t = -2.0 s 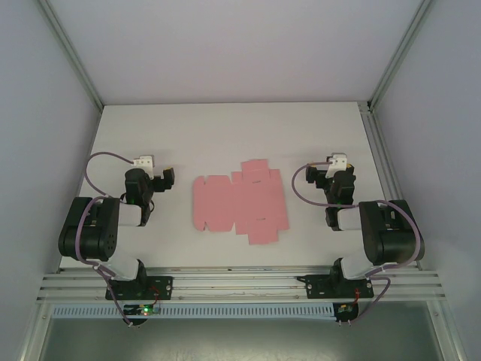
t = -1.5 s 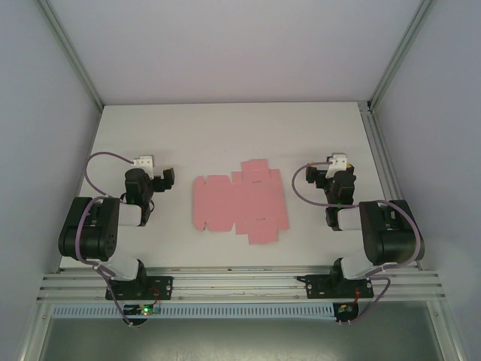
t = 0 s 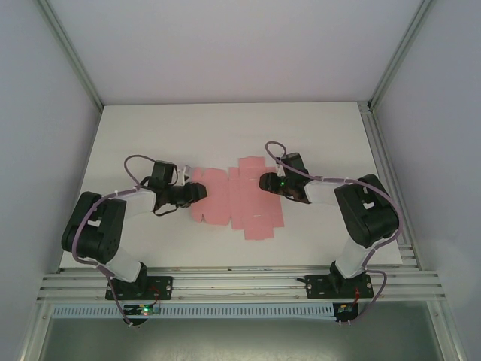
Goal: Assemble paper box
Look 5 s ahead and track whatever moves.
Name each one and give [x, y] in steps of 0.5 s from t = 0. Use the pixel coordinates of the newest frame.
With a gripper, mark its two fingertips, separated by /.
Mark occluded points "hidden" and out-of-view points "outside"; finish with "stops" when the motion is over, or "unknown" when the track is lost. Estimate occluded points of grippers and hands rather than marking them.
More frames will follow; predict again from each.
pink paper box: [238, 198] [236, 186] [234, 174] [232, 165] [230, 171] [238, 198] [235, 207] [233, 206] [231, 205] [227, 206] [225, 204]
robot's left gripper: [204, 196]/[209, 194] [206, 173]/[206, 173] [196, 178]/[197, 178] [191, 175]/[192, 176] [150, 166]/[175, 166] [154, 167]/[181, 162] [164, 167]/[190, 162] [182, 163]/[205, 160] [190, 162]/[212, 165] [170, 157]/[196, 160] [185, 166]/[209, 171]
robot's right gripper: [261, 181]/[270, 183] [273, 166]/[289, 166] [274, 181]/[279, 174] [278, 183]/[278, 182] [268, 174]/[268, 174] [261, 170]/[261, 170] [251, 171]/[251, 171] [250, 171]/[250, 171] stops

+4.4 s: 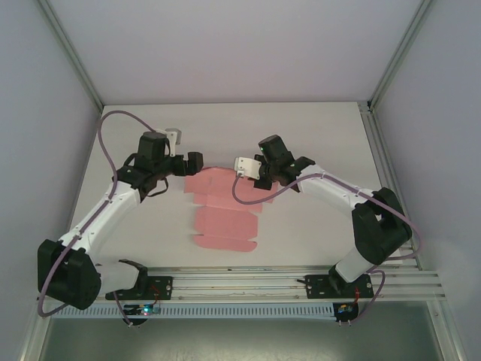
pink paper box: [228, 206] [225, 204] [224, 200] [224, 191] [223, 185] [223, 188] [228, 193] [236, 195] [235, 192] [239, 195] [243, 198]
robot's left gripper: [173, 155]/[199, 159] [183, 167]/[207, 171] [188, 164]/[212, 165] [160, 178]/[186, 173] [160, 189]/[185, 182] [175, 180]/[198, 175] [181, 180]/[204, 177] [153, 179]/[179, 172] [163, 169]/[181, 163] [196, 174]/[208, 176] [204, 181]/[215, 185]
robot's right gripper: [248, 171]/[248, 171] [247, 170]/[247, 170] [245, 170]/[245, 169] [253, 160]/[253, 160] [251, 160]/[251, 160] [249, 163]/[249, 163] [249, 165]/[249, 165] [249, 163]/[249, 163] [244, 163]/[244, 163] [246, 165]/[246, 165] [249, 169]/[249, 169]

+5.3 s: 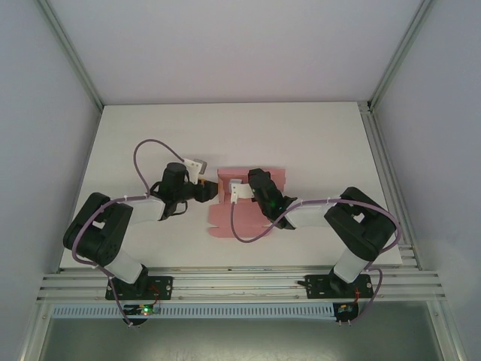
pink paper box: [245, 200] [247, 200] [244, 201] [240, 202] [239, 203] [237, 205] [235, 207] stops
robot's left gripper: [208, 180]/[219, 185] [209, 181]/[220, 187] [211, 187]/[222, 193] [214, 185]/[225, 191] [215, 185]/[221, 187] [214, 183]/[217, 184] [206, 187]/[216, 189] [208, 189]/[211, 190] [211, 186]/[213, 186] [198, 187]/[215, 190] [198, 190]/[211, 193]
robot's right gripper: [252, 170]/[252, 170] [253, 170]/[253, 170] [253, 171]/[253, 171] [249, 175]/[249, 175] [247, 181]/[247, 181] stops

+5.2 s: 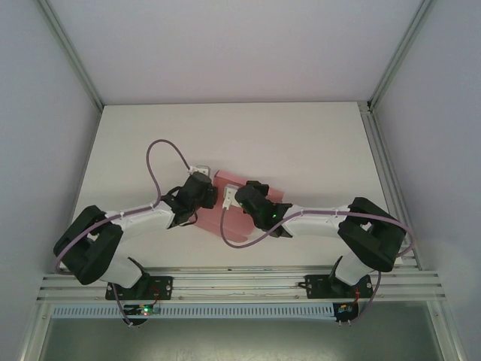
pink paper box: [233, 206] [228, 201] [224, 196] [220, 193] [218, 195] [220, 194] [222, 185] [219, 180] [218, 181] [217, 184] [217, 188]
robot's left gripper: [202, 187]/[214, 189] [212, 187]/[216, 188] [210, 183]/[210, 183] [194, 178]/[195, 178] [194, 177]/[194, 177] [200, 178]/[200, 178] [195, 171]/[196, 171] [190, 166]/[190, 166] [193, 167]/[193, 167] stops
robot's right gripper: [248, 183]/[248, 183] [248, 183]/[248, 183] [242, 190]/[251, 167] [271, 142]/[303, 128] [248, 166]/[270, 147] [234, 164]/[255, 147] [256, 156]/[282, 143] [272, 171]/[296, 165] [248, 169]/[269, 156] [249, 168]/[273, 154] [246, 172]/[269, 153]

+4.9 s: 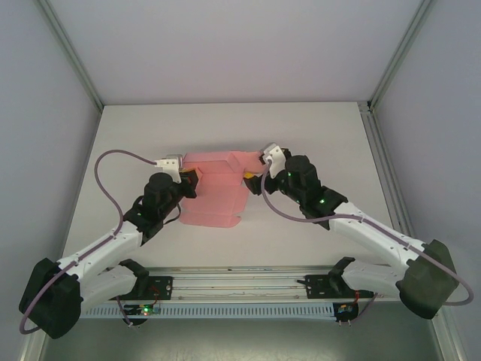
pink paper box: [217, 187] [216, 190] [215, 187] [215, 186] [215, 187] [214, 186] [215, 181] [222, 172] [228, 167] [229, 171] [228, 171]
robot's right gripper: [247, 171]/[270, 153] [236, 175]/[257, 156] [248, 168]/[274, 151] [299, 144]/[323, 141] [248, 163]/[260, 154] [235, 178]/[243, 167] [230, 166]/[239, 158] [243, 145]/[243, 145] [243, 137]/[244, 137] [240, 145]/[253, 138] [242, 158]/[266, 140]

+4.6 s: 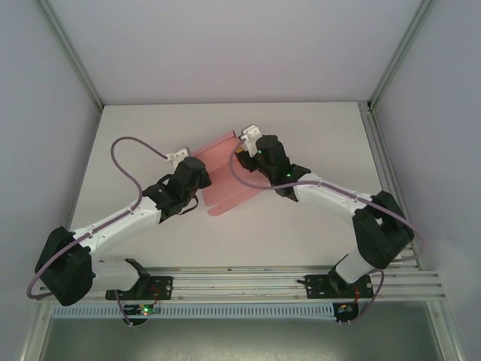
pink paper box: [229, 174] [227, 170] [208, 196] [225, 193] [234, 191] [234, 191] [234, 191] [233, 190] [227, 177] [229, 167] [230, 166]
robot's left gripper: [200, 169]/[201, 169] [198, 164]/[198, 164] [206, 161]/[207, 161] [225, 173]/[225, 173] [241, 156]/[236, 182] [217, 127]/[235, 155] [141, 165]/[173, 167] [136, 175]/[168, 174] [136, 175]/[168, 175] [134, 176]/[166, 174] [132, 179]/[164, 176]
robot's right gripper: [239, 147]/[253, 139] [245, 157]/[270, 141] [287, 154]/[315, 149] [289, 167]/[317, 162] [288, 173]/[315, 167] [254, 160]/[268, 150] [239, 170]/[246, 163] [241, 176]/[245, 171] [245, 174]/[245, 173] [251, 169]/[251, 169] [254, 168]/[254, 168]

